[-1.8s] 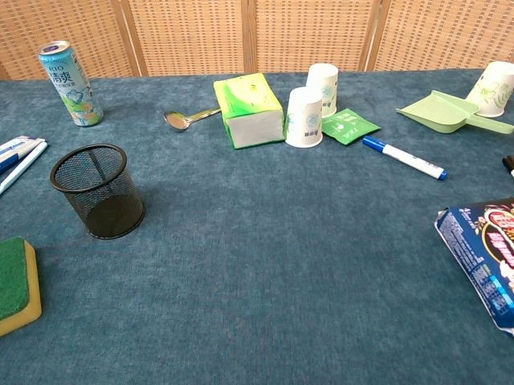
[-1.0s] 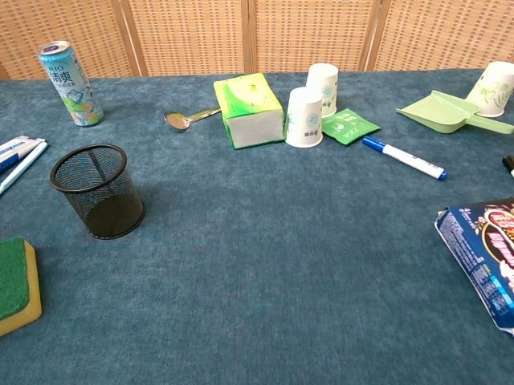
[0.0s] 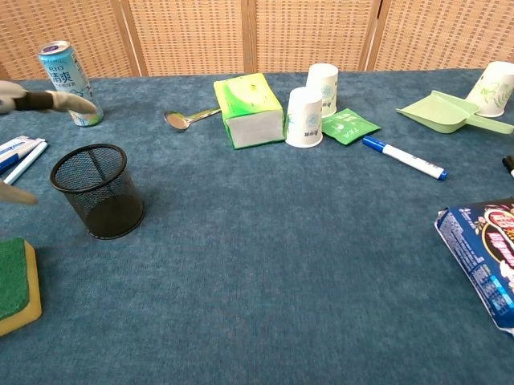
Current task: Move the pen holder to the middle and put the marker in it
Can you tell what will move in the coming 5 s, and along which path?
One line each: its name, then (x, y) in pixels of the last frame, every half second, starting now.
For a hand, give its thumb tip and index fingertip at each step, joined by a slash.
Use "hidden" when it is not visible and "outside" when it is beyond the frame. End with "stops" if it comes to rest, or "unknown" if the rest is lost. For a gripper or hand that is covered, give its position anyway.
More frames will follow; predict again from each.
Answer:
black mesh pen holder: (99, 191) (100, 190) (138, 171) (228, 163) (332, 187) (369, 210) (368, 225) (367, 231) stops
left robot hand: (36, 201)/(95, 110) (82, 204)/(133, 121) (120, 183)/(163, 117) (210, 179)/(256, 106) (315, 207)/(366, 133) (355, 231)/(403, 164) (354, 237)/(413, 158) (301, 189)/(371, 83) outside outside outside

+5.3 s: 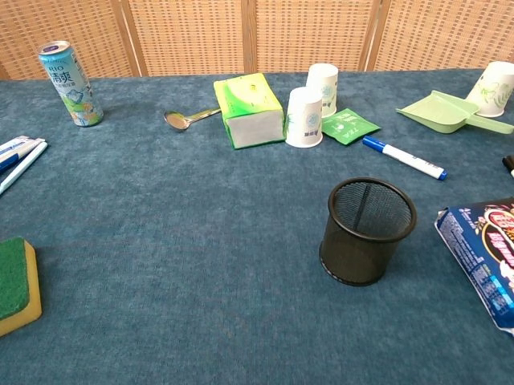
blue and white marker: (405, 157) (405, 157) (405, 157) (405, 157) (407, 159) (416, 164) (424, 156) (442, 120) (462, 90) (478, 72) (487, 84)
right robot hand: outside (437, 146)/(434, 111) (408, 148)/(409, 121) (396, 157)/(399, 139) (392, 164)/(396, 150) (402, 164)/(407, 154) (410, 156)/(415, 147) (431, 124)/(433, 113) (457, 98)/(454, 84) (480, 83)/(474, 67) (502, 91)/(494, 73)

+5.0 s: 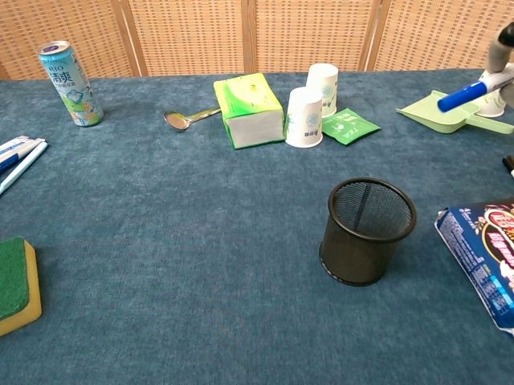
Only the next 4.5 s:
blue and white marker: (487, 84) (468, 112) (444, 139) (432, 158) (434, 160) (377, 209) (377, 222) stops
right robot hand: (502, 91)/(494, 73) (479, 119)/(467, 101) (451, 147)/(435, 129) (431, 167)/(414, 158) (423, 178)/(406, 172) (434, 171)/(363, 157) (450, 112)/(376, 94) (502, 69)/(442, 5) outside outside

